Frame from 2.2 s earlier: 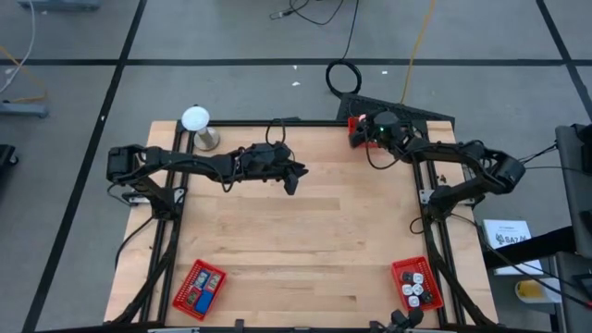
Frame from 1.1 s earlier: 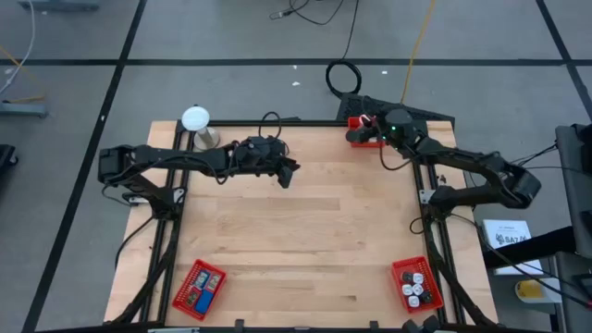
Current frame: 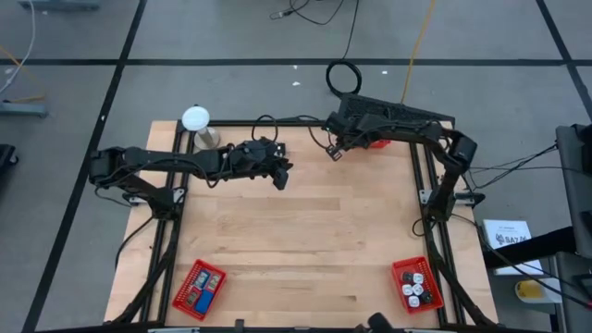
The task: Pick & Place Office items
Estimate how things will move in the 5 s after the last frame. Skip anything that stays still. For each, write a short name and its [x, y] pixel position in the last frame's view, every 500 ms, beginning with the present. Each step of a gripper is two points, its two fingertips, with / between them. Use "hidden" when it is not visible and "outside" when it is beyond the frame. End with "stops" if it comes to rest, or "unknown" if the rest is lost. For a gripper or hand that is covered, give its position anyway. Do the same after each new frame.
robot's left gripper: [289, 160]/[292, 164] [289, 160]/[292, 164] [291, 158]/[295, 162] [286, 159]/[290, 161] [273, 153]/[281, 154] [273, 149]/[288, 151] [276, 151]/[282, 152] [272, 164]/[278, 168] [278, 187]/[281, 194] [269, 194]/[271, 202] [272, 194]/[276, 203]
robot's right gripper: [346, 140]/[348, 139] [351, 130]/[352, 129] [355, 127]/[357, 126] [357, 133]/[359, 131] [363, 148]/[363, 148] stops

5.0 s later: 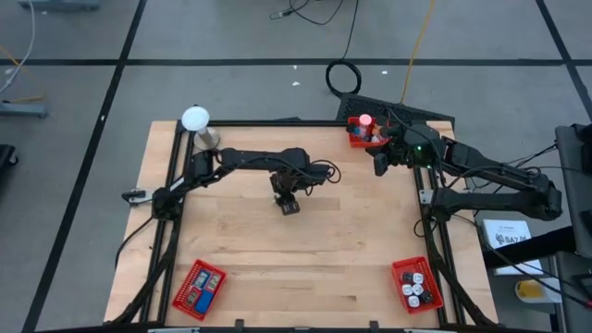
small green bottle with white cap: hidden hidden hidden hidden [287, 195] [288, 196] [299, 191] [317, 180] [315, 185] [310, 188] hidden
robot's left gripper: [272, 194]/[276, 203] [272, 180]/[276, 190] [265, 199]/[266, 200] [300, 195]/[300, 196] [283, 183]/[286, 194] [283, 187]/[285, 201] [286, 192]/[287, 199] [314, 177]/[316, 185] [312, 182]/[315, 190] [312, 184]/[315, 192] [306, 178]/[312, 192]
robot's right gripper: [365, 149]/[365, 149] [365, 149]/[365, 149] [364, 149]/[364, 149] [363, 147]/[363, 147] [362, 148]/[362, 148] [362, 148]/[362, 148] [362, 147]/[362, 147] [347, 173]/[351, 173] [319, 181]/[327, 183] [309, 188]/[316, 189] [321, 189]/[325, 188]

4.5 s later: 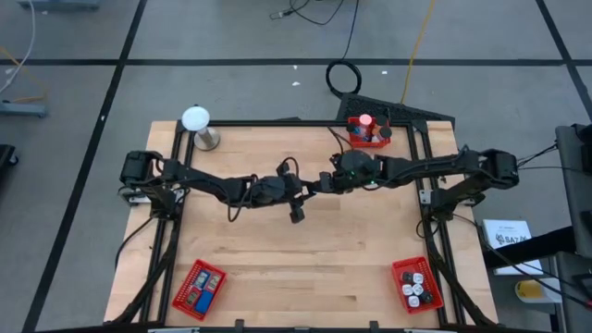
small green bottle with white cap: [310, 188] hidden hidden hidden hidden hidden hidden hidden hidden hidden [417, 272]
robot's left gripper: [312, 184]/[315, 192] [306, 178]/[312, 192] [305, 178]/[308, 187] [303, 182]/[305, 187] [303, 181]/[305, 187] [301, 182]/[304, 187] [301, 181]/[304, 186] [301, 181]/[304, 186] [301, 181]/[304, 186] [302, 191]/[302, 192] [276, 187]/[276, 188]
robot's right gripper: [309, 188]/[316, 189] [321, 189]/[325, 188] [373, 235]/[375, 228] [411, 265]/[412, 257] [417, 268]/[418, 260] [413, 268]/[414, 259] [408, 269]/[409, 260] [407, 270]/[409, 259] [409, 276]/[413, 260] [398, 251]/[399, 246] [338, 207]/[338, 206]

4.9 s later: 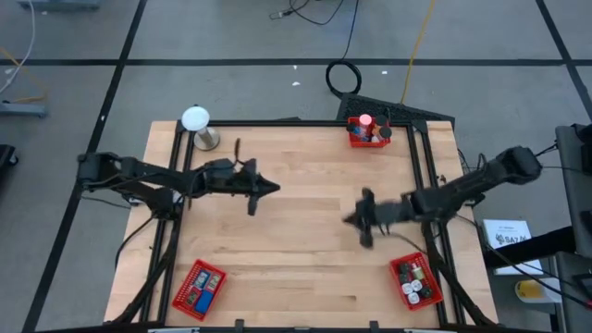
robot's left gripper: [282, 189]/[282, 190] [246, 183]/[246, 184] [234, 177]/[234, 177] [229, 168]/[229, 168] stops
robot's right gripper: [344, 225]/[344, 224] [349, 183]/[349, 183] [369, 174]/[369, 174] [374, 170]/[374, 170] stops

